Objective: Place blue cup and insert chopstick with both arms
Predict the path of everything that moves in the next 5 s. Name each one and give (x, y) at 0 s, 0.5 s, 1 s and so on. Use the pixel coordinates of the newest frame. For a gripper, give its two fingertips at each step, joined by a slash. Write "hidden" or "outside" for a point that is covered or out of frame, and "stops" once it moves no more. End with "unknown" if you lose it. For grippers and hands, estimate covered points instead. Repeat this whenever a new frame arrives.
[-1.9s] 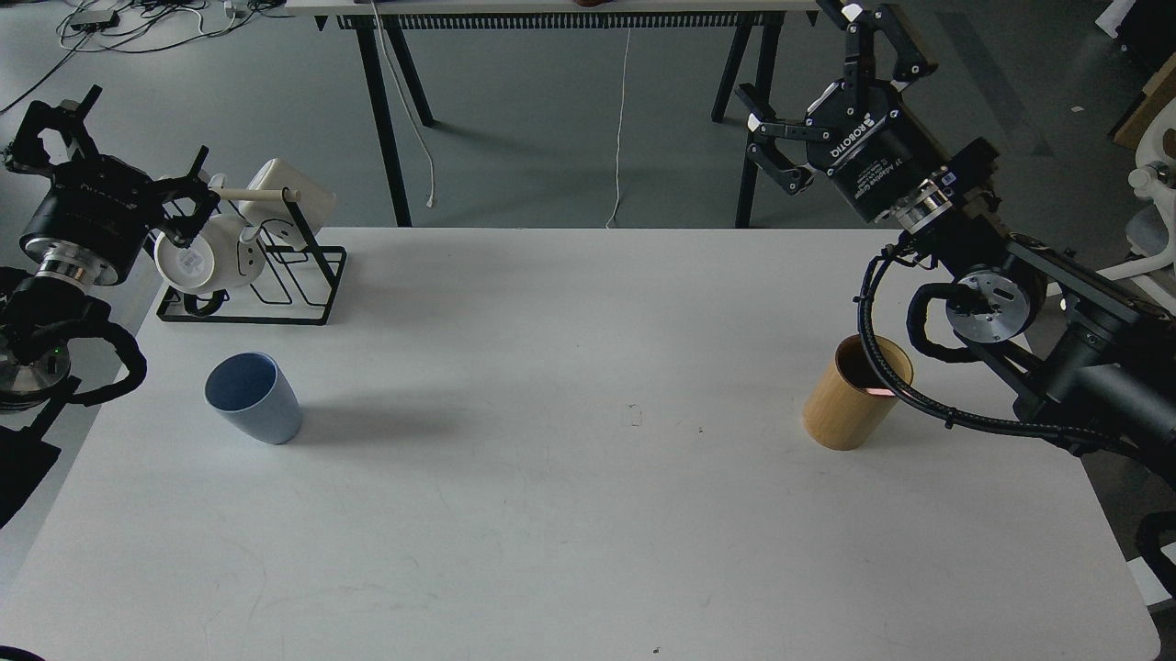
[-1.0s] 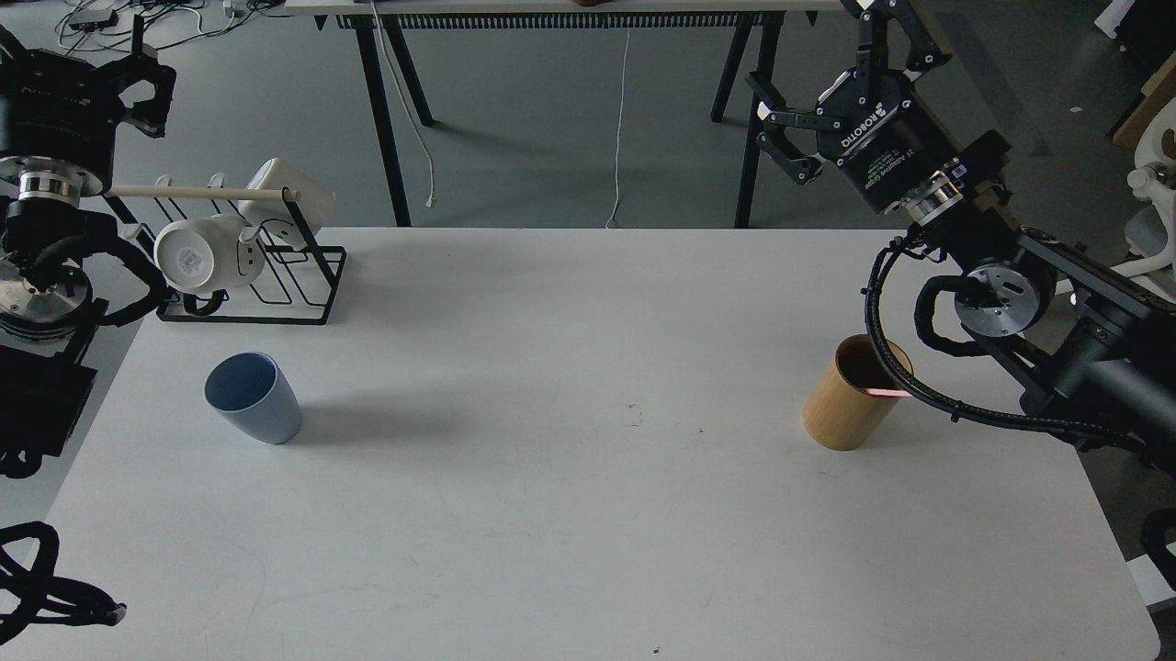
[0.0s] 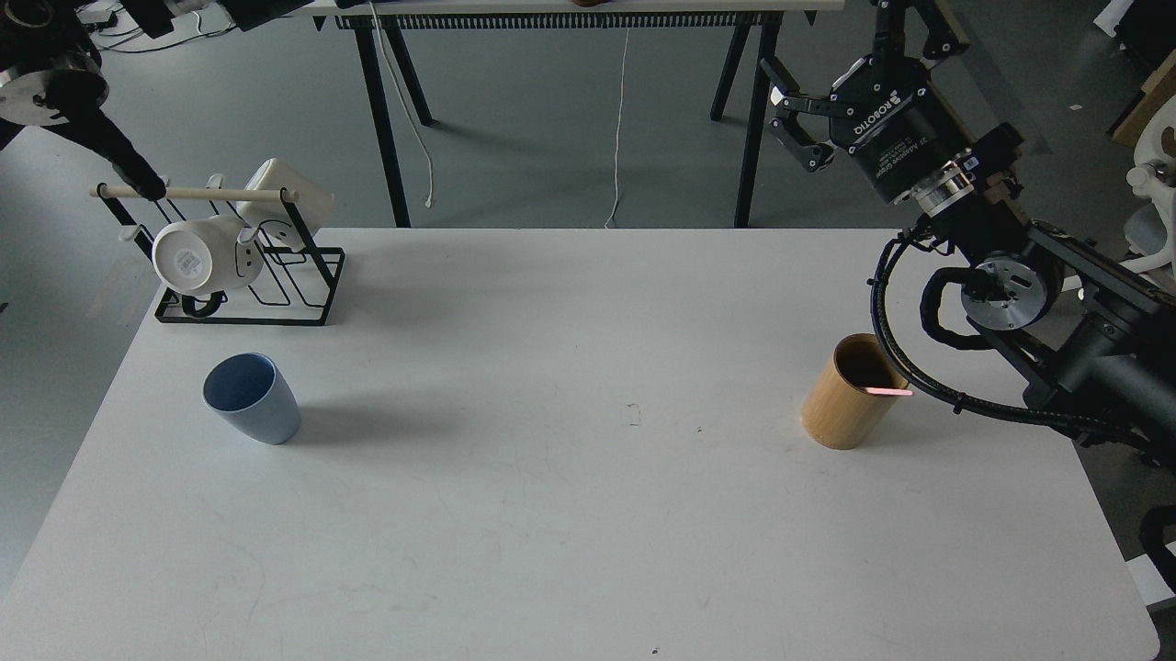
blue cup: (254, 398) (254, 398) (254, 398) (254, 398) (254, 398) (254, 398) (261, 396) (319, 367) (455, 334) (575, 386) (605, 400)
robot's left gripper: outside (284, 191)/(224, 168) (224, 324)/(159, 294) (239, 366)/(176, 339) (228, 377)/(178, 358) (226, 372)/(199, 362) (220, 371)/(215, 369) (256, 348)/(255, 348) (443, 298)/(442, 297) (567, 359)/(566, 357) (594, 355)/(593, 353)
robot's right gripper: outside/(765, 54) outside/(766, 59) outside/(768, 72) outside/(768, 79) (845, 6)/(769, 88) (846, 21)/(772, 100) (848, 28)/(774, 106) (853, 37)/(780, 114) outside/(837, 46) outside/(868, 53) outside/(884, 58)

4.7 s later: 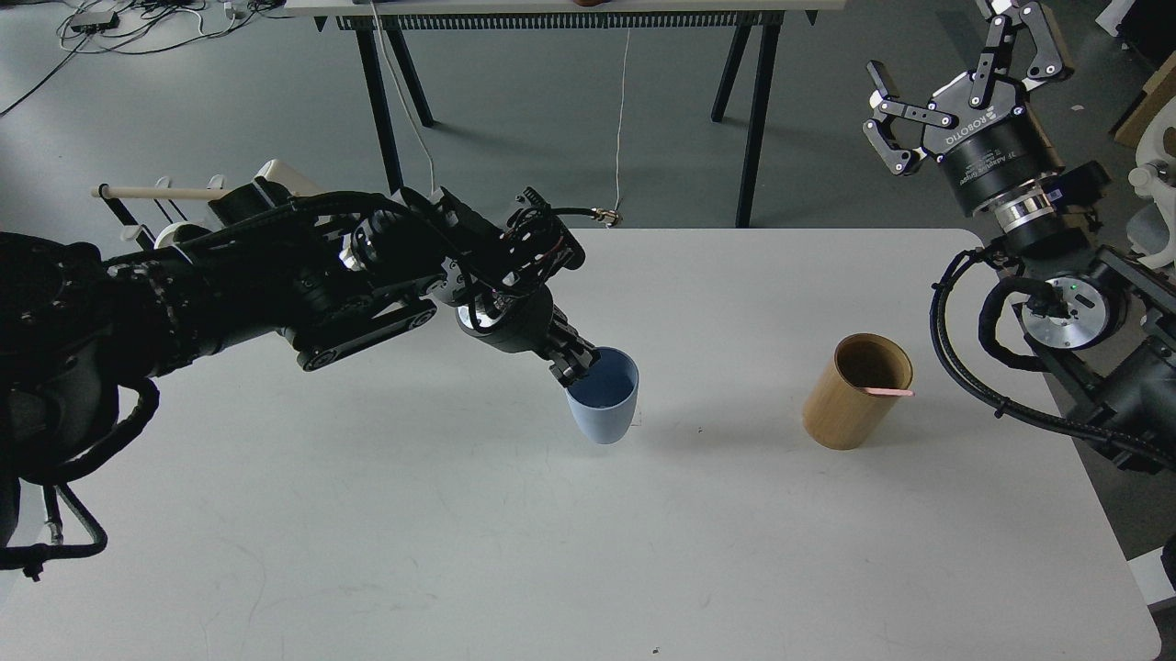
blue cup: (603, 395) (607, 404) (612, 414) stops
robot's left gripper: (590, 356)/(589, 354) (601, 363)/(600, 361) (602, 385)/(599, 381) (605, 384)/(600, 377) (608, 379)/(587, 353) (667, 290)/(619, 279) (631, 72)/(617, 128) (573, 72)/(571, 132) (575, 78)/(573, 137) (569, 88)/(567, 146) (574, 96)/(571, 154)
robot's right gripper: outside/(877, 57) outside/(885, 58) outside/(886, 65) outside/(886, 67) outside/(883, 67) outside/(941, 23) outside/(895, 47) outside/(1084, 27) (1121, 77)/(1171, 91) (1058, 146)/(1108, 148) (1023, 365)/(1085, 317)

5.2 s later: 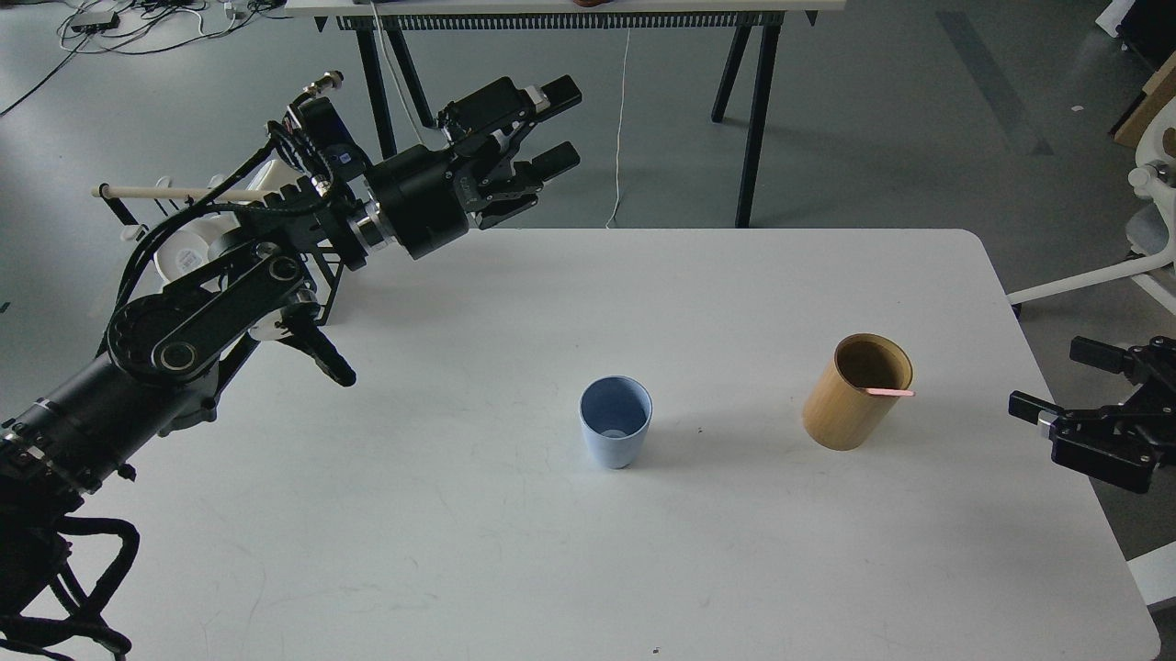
pink chopstick: (873, 391) (873, 391) (873, 391) (873, 391) (873, 391) (875, 391) (880, 391) (883, 391) (886, 391) (890, 391) (898, 389)
robot's left gripper: (575, 96)/(573, 155) (574, 105)/(572, 164) (571, 114)/(569, 171) (566, 115)/(564, 173) (563, 122)/(561, 179) (564, 126)/(561, 183) (564, 131)/(562, 187) stops
robot's right gripper: (1012, 401)/(1071, 350) (897, 471)/(938, 429) (856, 461)/(895, 423) (858, 429)/(898, 392) (859, 402)/(888, 378) (871, 397)/(896, 378) (890, 392)/(911, 376) (892, 396)/(913, 380) (898, 394)/(912, 384) (902, 391)/(911, 385) (922, 376)/(930, 370)

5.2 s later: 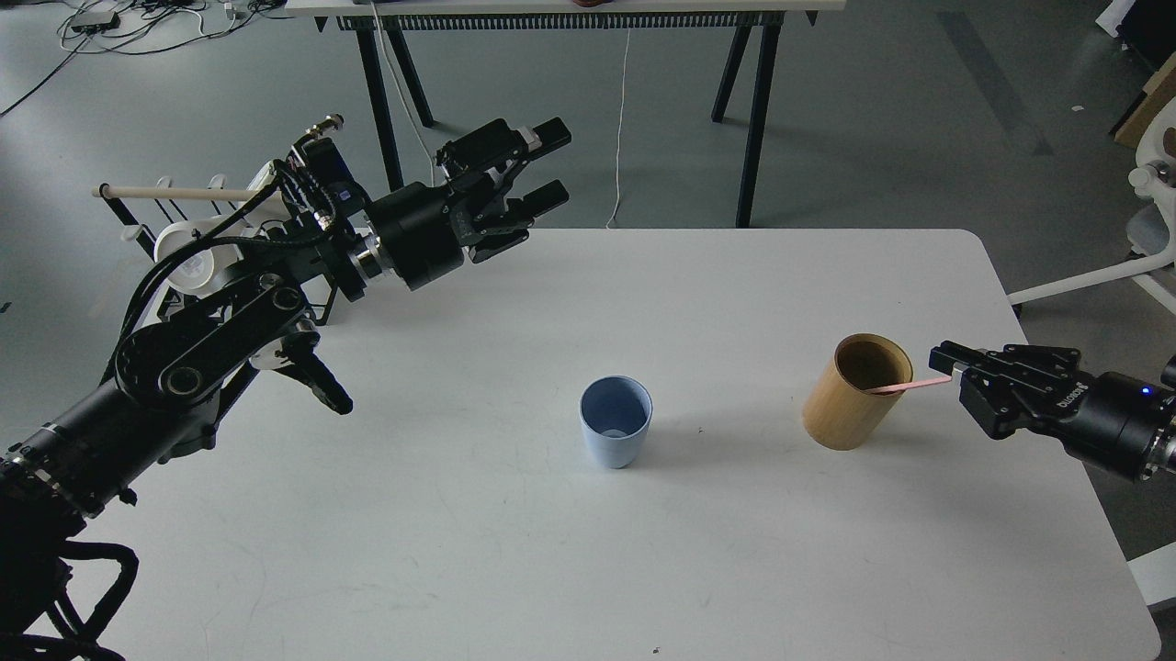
pink chopstick: (902, 387) (906, 386) (900, 380) (905, 367) (922, 345) (946, 327) (967, 309) (922, 268) (738, 298) (680, 336) (668, 351)
robot's left gripper: (565, 137)/(562, 193) (561, 138)/(558, 194) (561, 143)/(558, 199) (560, 149)/(557, 204) (560, 149)/(557, 204) (561, 149)/(558, 204) (560, 149)/(557, 204) (558, 147)/(555, 202) (552, 157)/(550, 212) stops
robot's right gripper: (932, 359)/(940, 354) (938, 353)/(938, 353) (929, 344)/(929, 344) (937, 325)/(937, 325) (964, 293)/(964, 293) (1011, 285)/(1011, 285) (1040, 263)/(1040, 263) (1001, 188)/(1001, 188) (790, 215)/(790, 215) (716, 271)/(716, 271) (721, 297)/(721, 297)

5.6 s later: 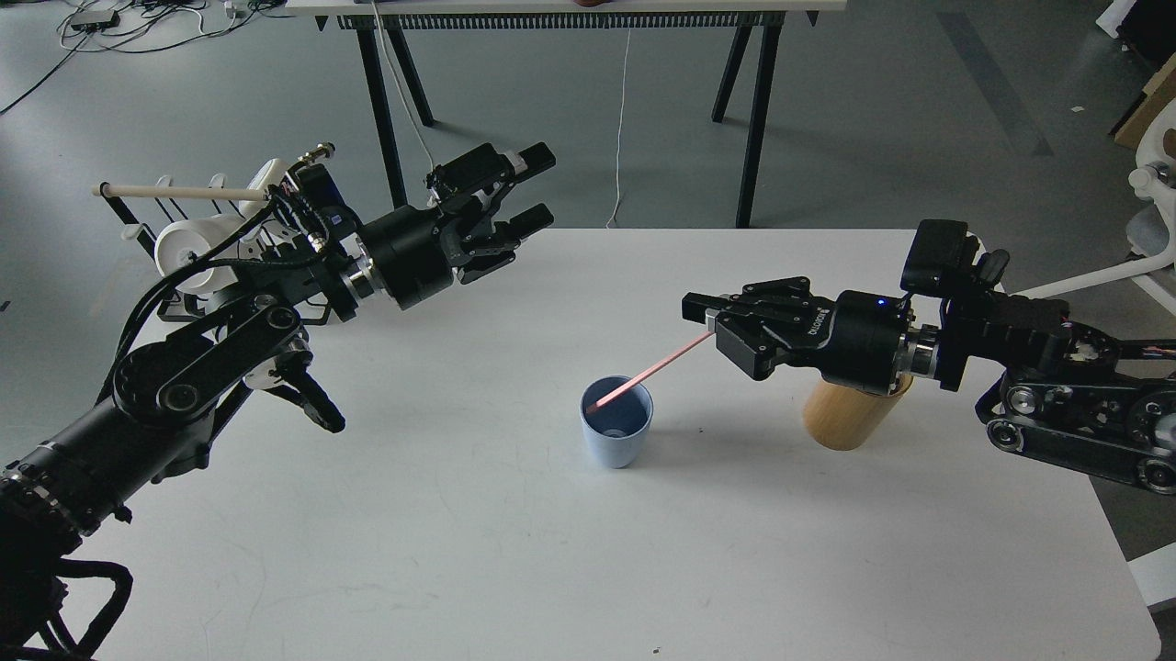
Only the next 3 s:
pink chopstick: (654, 369) (648, 390) (648, 405) stops
robot's left gripper: (549, 160)/(547, 215) (549, 162)/(547, 217) (547, 165)/(545, 220) (545, 163)/(544, 217) (511, 125)/(519, 187) (473, 109)/(490, 174) (399, 66)/(434, 136)
robot's right gripper: (687, 306)/(687, 306) (676, 327)/(677, 325) (652, 341)/(673, 315) (644, 289)/(673, 265) (768, 188)/(791, 197) (851, 103)/(841, 153) (862, 69)/(798, 155)

